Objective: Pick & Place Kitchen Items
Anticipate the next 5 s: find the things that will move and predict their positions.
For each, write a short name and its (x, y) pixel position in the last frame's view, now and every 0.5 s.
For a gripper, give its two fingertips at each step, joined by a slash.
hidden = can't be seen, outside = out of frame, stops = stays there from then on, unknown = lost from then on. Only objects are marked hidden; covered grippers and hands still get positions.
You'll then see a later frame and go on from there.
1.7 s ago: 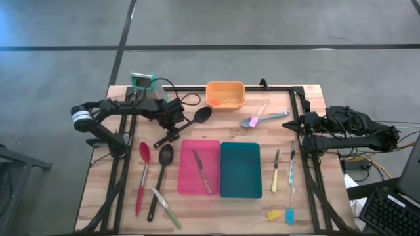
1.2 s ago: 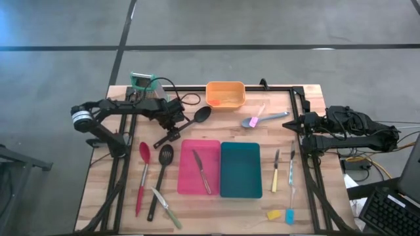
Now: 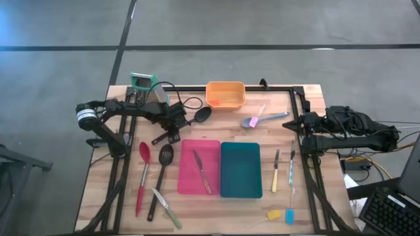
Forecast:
black solid spoon: (184, 125) (183, 121) (183, 116) (193, 109) (203, 109) (212, 111) (221, 114) (228, 116) (230, 115) (234, 114) (236, 127)
robot's left gripper: (175, 127)/(176, 132) (173, 121)/(173, 124) (173, 116)/(174, 119) (178, 108)/(179, 111) (200, 112)/(201, 116) (211, 121)/(210, 125) (226, 120)/(225, 124) (228, 122)/(227, 126) (228, 122)/(227, 126) (220, 108)/(221, 119) (195, 100)/(198, 110)
robot's right gripper: (281, 126)/(281, 126) (281, 126)/(281, 126) (281, 126)/(281, 126) (281, 123)/(281, 123) (279, 114)/(279, 114) (249, 122)/(249, 122) (236, 126)/(236, 119) (226, 126)/(227, 115) (220, 122)/(221, 119) (227, 118)/(227, 115) (232, 138)/(233, 136)

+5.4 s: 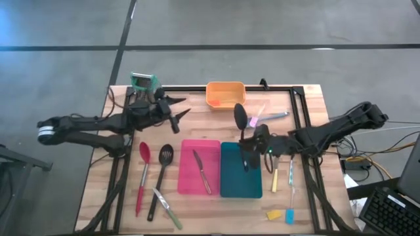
black solid spoon: (242, 136) (238, 144) (234, 152) (233, 156) (235, 158) (233, 162) stops
robot's right gripper: (238, 144)/(239, 142) (232, 152)/(234, 151) (231, 159)/(232, 158) (234, 161)/(236, 160) (236, 160)/(238, 158) (234, 158)/(239, 151) (250, 143)/(254, 139) (257, 128)/(259, 125) (262, 124)/(264, 122) (264, 121)/(268, 117) (267, 120)/(271, 116)

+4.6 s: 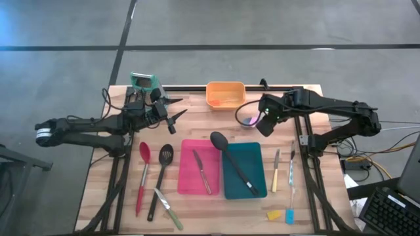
robot's right gripper: (265, 121)/(269, 117) (268, 120)/(271, 116) (271, 113)/(273, 111) (269, 110)/(270, 106) (265, 106)/(265, 103) (262, 110)/(261, 106) (259, 115)/(257, 110) (260, 117)/(259, 113) (257, 115)/(256, 112) (258, 116)/(257, 113) (250, 110)/(253, 105)

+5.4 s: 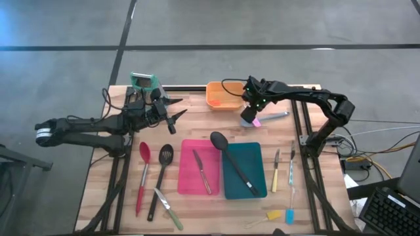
pink silicone brush: (251, 115) (251, 115) (252, 116) (252, 116) (252, 116) (252, 111) (253, 105) (253, 98) hidden hidden (229, 100)
robot's right gripper: (247, 114)/(249, 111) (247, 114)/(252, 110) (249, 116)/(253, 112) (249, 118)/(254, 114) (249, 117)/(253, 112) (249, 119)/(253, 114) (249, 114)/(249, 114) (251, 100)/(251, 99) (237, 94)/(238, 94) (226, 98)/(226, 98) (225, 100)/(225, 100)

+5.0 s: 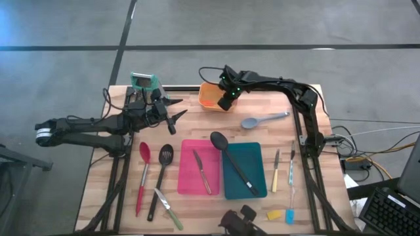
robot's right gripper: (225, 100)/(225, 100) (228, 100)/(228, 100) (225, 103)/(227, 100) (222, 99)/(225, 94) (239, 96)/(240, 92) (262, 107)/(263, 104) (272, 124)/(272, 123) (266, 123)/(266, 119) (264, 122)/(264, 115) (263, 123)/(263, 119) (266, 122)/(266, 121)

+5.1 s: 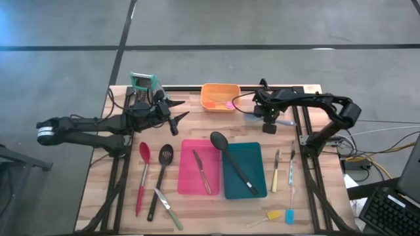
blue-grey spoon: (269, 120) (266, 117) (254, 123) (242, 139) (239, 154) (236, 161) stops
robot's left gripper: (185, 102)/(189, 111) (185, 102)/(189, 111) (185, 102)/(189, 111) (185, 102)/(189, 111) (184, 102)/(189, 111) (184, 102)/(189, 112) (185, 103)/(189, 112) (184, 103)/(188, 113) (185, 109)/(188, 118) (180, 139)/(178, 150) (179, 177)/(174, 186)
robot's right gripper: (266, 121)/(266, 121) (265, 117)/(266, 116) (251, 123)/(251, 122) (239, 139)/(240, 138) (236, 155)/(237, 155) (235, 161)/(236, 160) (236, 160)/(239, 155) (263, 157)/(267, 154) (271, 147)/(273, 145) (275, 123)/(276, 122) (280, 118)/(282, 117)

